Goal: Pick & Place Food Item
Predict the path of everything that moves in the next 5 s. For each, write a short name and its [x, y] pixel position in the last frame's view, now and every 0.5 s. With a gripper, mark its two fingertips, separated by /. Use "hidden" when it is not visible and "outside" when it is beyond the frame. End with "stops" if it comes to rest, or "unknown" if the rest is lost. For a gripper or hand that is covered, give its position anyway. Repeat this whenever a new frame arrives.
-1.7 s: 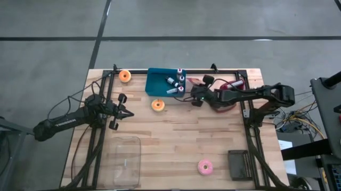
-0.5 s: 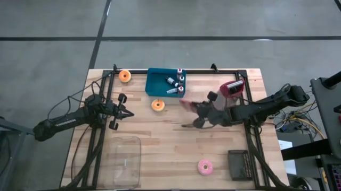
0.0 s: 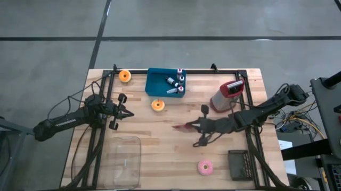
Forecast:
red snack packet: [184, 128] [178, 137] [175, 141] [173, 145] stops
robot's right gripper: [186, 124]/[186, 124] [179, 134]/[179, 134] [171, 137]/[171, 137] [167, 136]/[167, 136] [167, 131]/[167, 131] [170, 123]/[170, 123] [171, 125]/[171, 123] [176, 118]/[179, 112] [193, 125]/[193, 117] [206, 118]/[207, 109] [205, 121]/[206, 113]

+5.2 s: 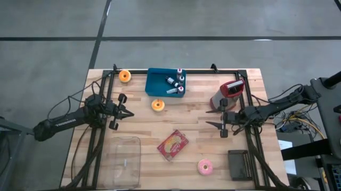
robot's left gripper: [134, 115]/[134, 116] [134, 115]/[134, 116] [133, 114]/[133, 115] [136, 112]/[135, 113] [150, 113]/[149, 114] [165, 112]/[165, 112] [168, 124]/[168, 124] [170, 128]/[170, 129] [169, 129]/[172, 131] [166, 134]/[172, 136] [166, 135]/[172, 137]

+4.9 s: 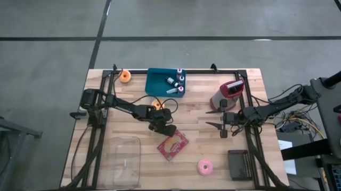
red snack packet: [173, 145] [174, 146] [174, 146] [175, 146] [175, 143] [173, 134] [168, 124] [158, 121] [145, 127] [132, 147] [125, 158]
robot's left gripper: [166, 134]/[172, 137] [170, 138]/[176, 141] [171, 138]/[174, 140] [173, 138]/[173, 138] [173, 137]/[173, 137] [173, 122]/[173, 122] [166, 115]/[166, 115] [152, 114]/[152, 114] [140, 121]/[140, 121] [129, 139]/[129, 139] [123, 148]/[123, 148]

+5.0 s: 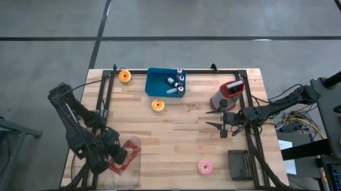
robot's left gripper: [123, 148]/[123, 148] [122, 151]/[122, 151] [123, 152]/[123, 152] [123, 151]/[125, 152] [123, 150]/[127, 151] [135, 128]/[138, 131] [163, 104]/[166, 109] [145, 96]/[150, 99] [129, 86]/[135, 88] [125, 81]/[131, 81] [125, 80]/[131, 81]

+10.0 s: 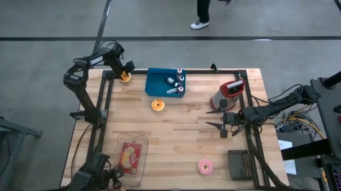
red snack packet: [130, 158] [131, 156] [137, 150] [141, 147] stops
clear plastic container: [129, 159] [131, 157] [137, 151] [141, 147] stops
orange donut: [125, 76] [125, 76] [125, 76] [125, 76] [125, 76] [125, 77] [125, 77] [125, 76] [127, 73] [138, 72] [159, 83]
robot's left gripper: [123, 80]/[128, 77] [124, 75]/[129, 74] [129, 73]/[134, 72] [127, 73]/[132, 72] [126, 76]/[131, 75] [125, 78]/[130, 78] [126, 79]/[129, 78] [127, 78]/[128, 78] [129, 74]/[130, 73] [140, 72]/[142, 72] [165, 95]/[165, 97]

